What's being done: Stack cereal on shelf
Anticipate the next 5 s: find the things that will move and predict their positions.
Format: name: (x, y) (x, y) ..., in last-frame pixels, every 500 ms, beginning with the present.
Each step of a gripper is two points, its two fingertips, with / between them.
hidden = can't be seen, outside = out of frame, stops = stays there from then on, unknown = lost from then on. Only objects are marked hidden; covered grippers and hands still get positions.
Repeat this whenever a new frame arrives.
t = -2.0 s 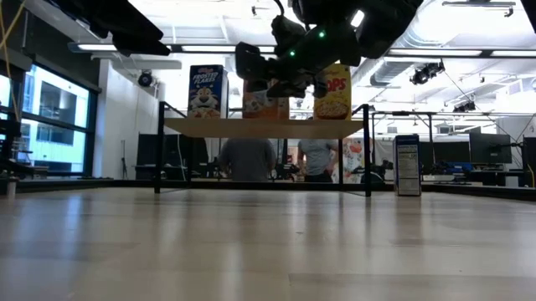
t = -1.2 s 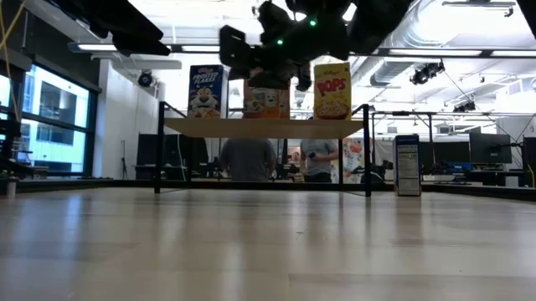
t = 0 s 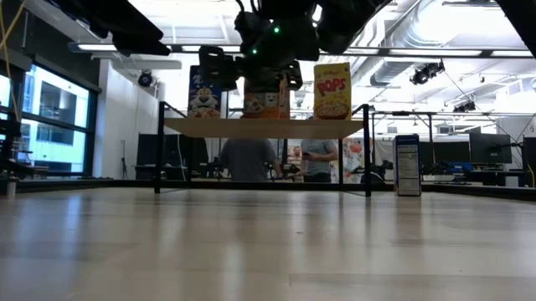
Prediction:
robot's right gripper: (225, 86)/(245, 89) (231, 87)/(252, 88) (221, 90)/(240, 93) (225, 88)/(245, 90) (235, 89)/(255, 89) (243, 94)/(263, 93) (246, 94)/(266, 93) (243, 83)/(264, 81) (257, 65)/(277, 64) (313, 69)/(331, 73) (351, 91)/(369, 99)

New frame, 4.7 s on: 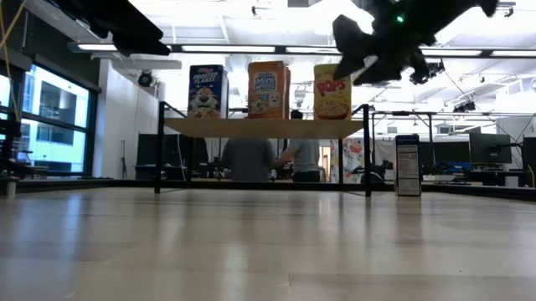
blue Frosted Flakes cereal box: (407, 166) (407, 166) (407, 166) (407, 166) (407, 166) (407, 166) (407, 166) (411, 165) (415, 164) (419, 154) (393, 138)
robot's right gripper: (331, 76)/(349, 81) (358, 89)/(376, 96) (379, 86)/(398, 93) (393, 105)/(422, 114) (392, 114)/(422, 125) (390, 131)/(422, 141) (392, 141)/(424, 149) (398, 144)/(425, 150) (402, 144)/(421, 148) (410, 136)/(429, 140) (394, 116)/(410, 125)

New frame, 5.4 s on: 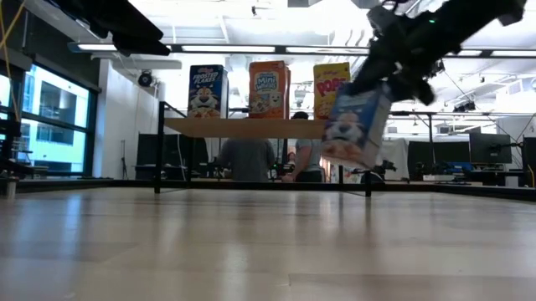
blue Frosted Flakes cereal box: (357, 125) (307, 123) (284, 135) (274, 151) (269, 157) stops
robot's right gripper: (350, 94)/(361, 107) (296, 89)/(300, 95) (265, 102)/(267, 110) (266, 114)/(267, 121) (270, 114)/(272, 122) (303, 57)/(301, 70) (373, 60)/(367, 75) (414, 63)/(402, 77) (422, 82)/(411, 95) (421, 87)/(410, 100) (421, 87)/(410, 100)

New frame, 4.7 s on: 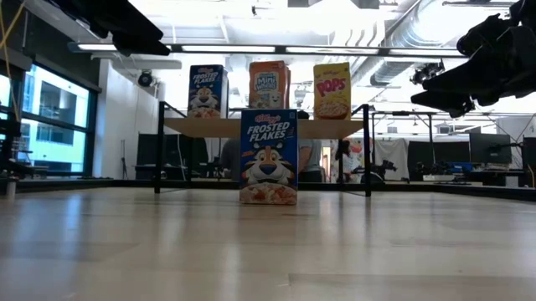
robot's left gripper: (171, 37)/(164, 20) (172, 35)/(163, 22) (173, 32)/(162, 23) (197, 5)/outside (236, 32)/(237, 25) (260, 59)/(263, 55) (269, 70)/(274, 62) (271, 71)/(274, 61) (273, 95)/(276, 89) (271, 117)/(274, 114) (270, 118)/(271, 116)

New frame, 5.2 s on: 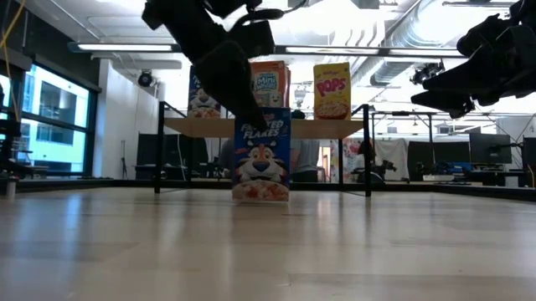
blue Frosted Flakes cereal box: (262, 154) (225, 101) (199, 77) (196, 80) (201, 86) (202, 88) (204, 89) stops
robot's left gripper: (265, 115)/(266, 114) (229, 71)/(225, 66) (201, 41)/(195, 38) (199, 49)/(194, 47) (204, 55)/(200, 54) (206, 59)/(203, 59) (207, 59)/(203, 59) (207, 60)/(203, 60) (209, 64)/(204, 64) (211, 62)/(207, 63) (209, 52)/(206, 53)

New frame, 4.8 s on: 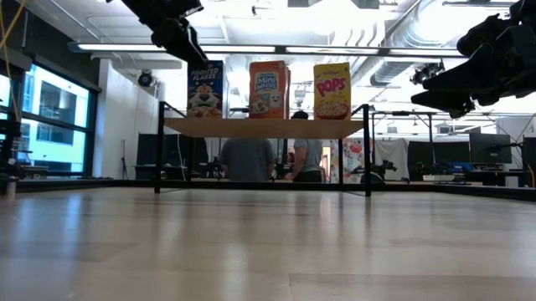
robot's left gripper: (211, 55)/(207, 56) (209, 43)/(206, 44) (192, 3)/outside (159, 5)/outside (160, 35)/(147, 21) (155, 44)/(140, 32) (146, 46)/(131, 33) (149, 67)/(142, 60) stops

